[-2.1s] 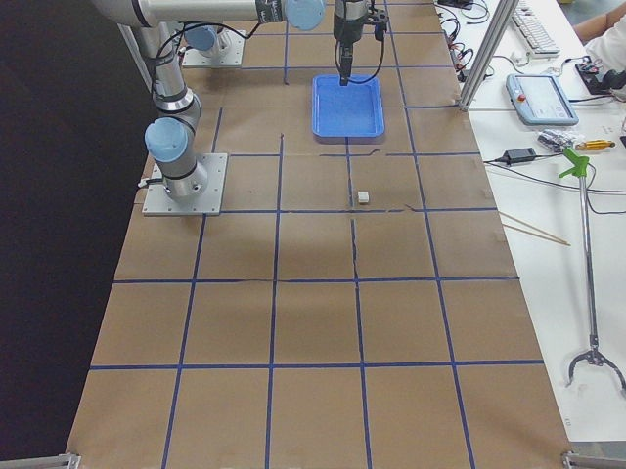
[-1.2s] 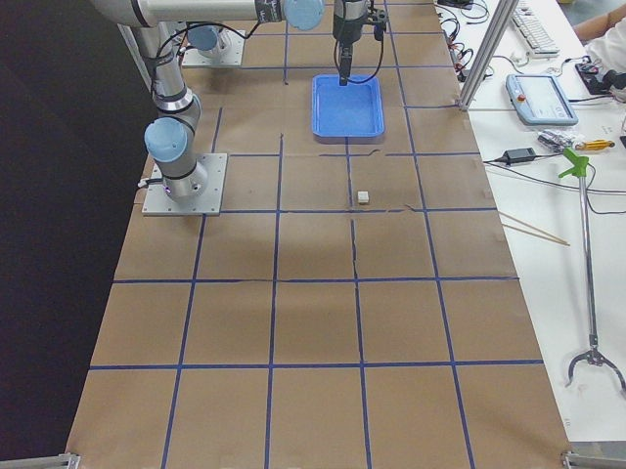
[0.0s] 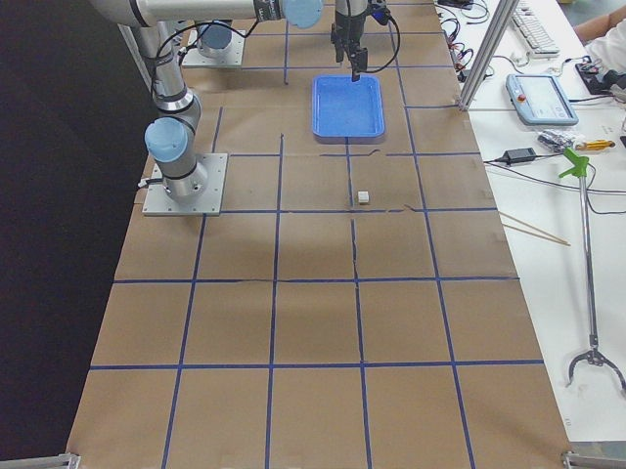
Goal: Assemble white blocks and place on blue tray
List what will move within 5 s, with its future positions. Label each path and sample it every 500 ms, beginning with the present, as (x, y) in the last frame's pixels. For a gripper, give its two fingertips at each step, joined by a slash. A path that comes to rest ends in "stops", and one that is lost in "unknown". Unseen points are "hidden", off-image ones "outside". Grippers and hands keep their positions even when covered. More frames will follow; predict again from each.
small white block: hidden hidden hidden hidden (347, 60) (345, 68) (341, 83) (340, 95) (342, 100) stops
right gripper: (355, 81)/(339, 63) (373, 80)/(343, 72) (387, 103)/(353, 101) (389, 136)/(356, 135) (382, 174)/(353, 173) (378, 194)/(352, 193) (376, 198)/(351, 198) (372, 199)/(354, 199) (370, 198)/(357, 198) (369, 198)/(358, 198) (369, 189)/(358, 189)
left gripper: outside outside outside outside (342, 63)/(351, 56) (340, 70)/(349, 65) (335, 84)/(346, 82) (334, 95)/(346, 95) (334, 97)/(348, 97) (330, 91)/(351, 89) (328, 87)/(353, 85)

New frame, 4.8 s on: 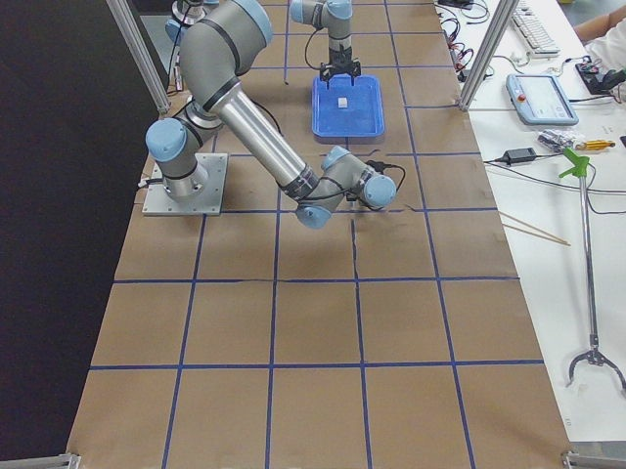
right gripper: (369, 198)/(358, 198) (370, 172)/(359, 172) (372, 146)/(360, 146) (370, 125)/(359, 125) (360, 117)/(349, 117) (351, 110)/(340, 110) (349, 108)/(338, 108) stops

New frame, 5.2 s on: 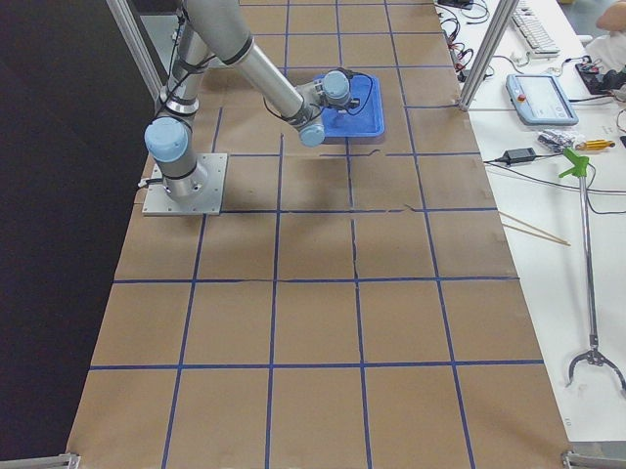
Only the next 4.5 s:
right gripper: (347, 104)/(337, 104) (350, 106)/(335, 106) (353, 108)/(332, 108) (357, 107)/(332, 107) (362, 99)/(336, 94) (363, 94)/(344, 78) (359, 89)/(346, 69) (350, 84)/(342, 65) (340, 80)/(338, 62) (335, 77)/(335, 60)

